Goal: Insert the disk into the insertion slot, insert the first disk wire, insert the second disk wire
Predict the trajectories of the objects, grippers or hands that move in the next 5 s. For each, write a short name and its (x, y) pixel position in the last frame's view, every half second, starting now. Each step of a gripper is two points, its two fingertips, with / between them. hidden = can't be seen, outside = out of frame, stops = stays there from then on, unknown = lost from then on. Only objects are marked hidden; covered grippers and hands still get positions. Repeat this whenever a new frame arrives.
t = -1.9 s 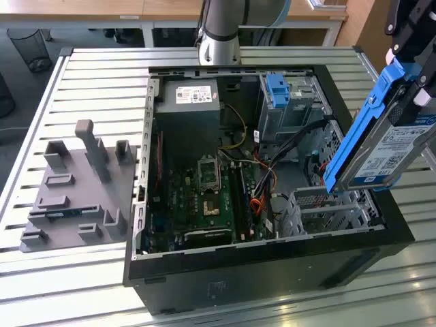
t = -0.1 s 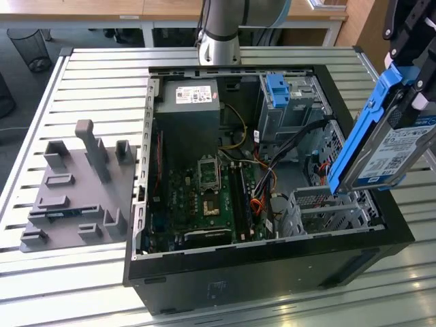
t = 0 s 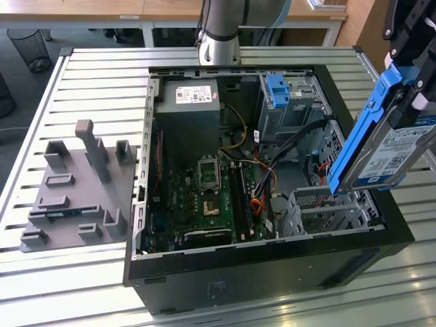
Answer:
hard disk in blue caddy: (395, 136) (387, 139) (379, 141) (372, 144) (368, 146) (364, 148) (360, 150) (357, 152) (354, 153) (351, 154) (349, 156)
black two-finger gripper: (400, 126)/(395, 114) (391, 129)/(386, 117) (381, 133)/(377, 121) (372, 136)/(368, 125) (368, 139)/(364, 127) (363, 142)/(360, 130) (359, 144)/(356, 132) (356, 145)/(352, 134) (353, 147)/(349, 135) (349, 148)/(346, 136) (347, 149)/(344, 137)

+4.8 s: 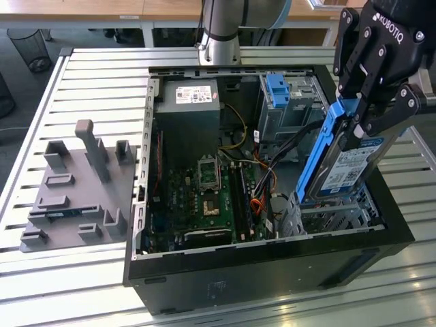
hard disk in blue caddy: (349, 155) (349, 156) (349, 157) (348, 158) (348, 159) (347, 160) (346, 162) (346, 163) (345, 166) (343, 168) (342, 170)
black two-finger gripper: (347, 149)/(344, 137) (347, 149)/(344, 138) (347, 150)/(343, 139) (346, 151)/(343, 140) (346, 152)/(343, 141) (345, 154)/(342, 142) (344, 155)/(341, 144) (344, 157)/(340, 145) (342, 159)/(339, 148) (341, 162)/(338, 150) (340, 164)/(337, 153)

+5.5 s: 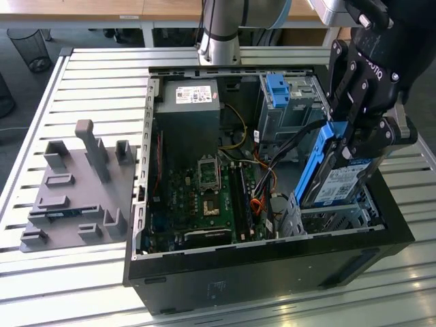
hard disk in blue caddy: (341, 172) (339, 174) (338, 176) (337, 179) (336, 181) (335, 183) (333, 185) (332, 187) (331, 189) (330, 191) (329, 193)
black two-finger gripper: (339, 167)/(336, 155) (337, 170)/(334, 158) (336, 172)/(333, 161) (334, 175)/(332, 163) (333, 178)/(330, 166) (331, 180)/(329, 169) (330, 182)/(327, 171) (329, 184)/(326, 173) (328, 186)/(325, 175) (326, 188)/(324, 177) (325, 190)/(323, 179)

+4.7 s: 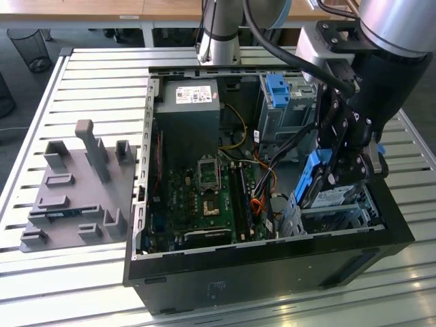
hard disk in blue caddy: (330, 191) (328, 193) (328, 195) (327, 197) (326, 199) (325, 201) (323, 203) (322, 204) (322, 206) (318, 212) (313, 222)
black two-finger gripper: (326, 189)/(324, 178) (325, 191)/(323, 181) (324, 194)/(322, 183) (323, 196)/(321, 185) (321, 198)/(319, 187) (320, 200)/(318, 189) (319, 202)/(317, 191) (317, 204)/(315, 193) (317, 206)/(315, 195) stops

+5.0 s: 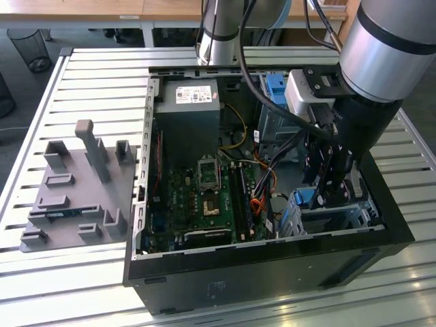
black two-finger gripper: (317, 208)/(314, 192) (316, 206)/(314, 192) (315, 203)/(313, 191) (315, 200)/(313, 191) (314, 197)/(313, 191) (314, 196)/(313, 190) (314, 196)/(313, 190) (315, 194)/(313, 188) (315, 193)/(314, 187) stops

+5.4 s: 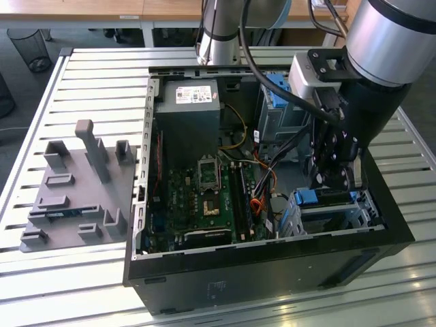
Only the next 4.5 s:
black two-finger gripper: (315, 188)/(314, 182) (318, 185)/(316, 178) (320, 183)/(319, 176) (326, 181)/(324, 175) (331, 180)/(329, 173) (333, 177)/(331, 170) (336, 175)/(334, 168) (339, 172)/(336, 166) (341, 170)/(339, 163) (341, 168)/(339, 162)

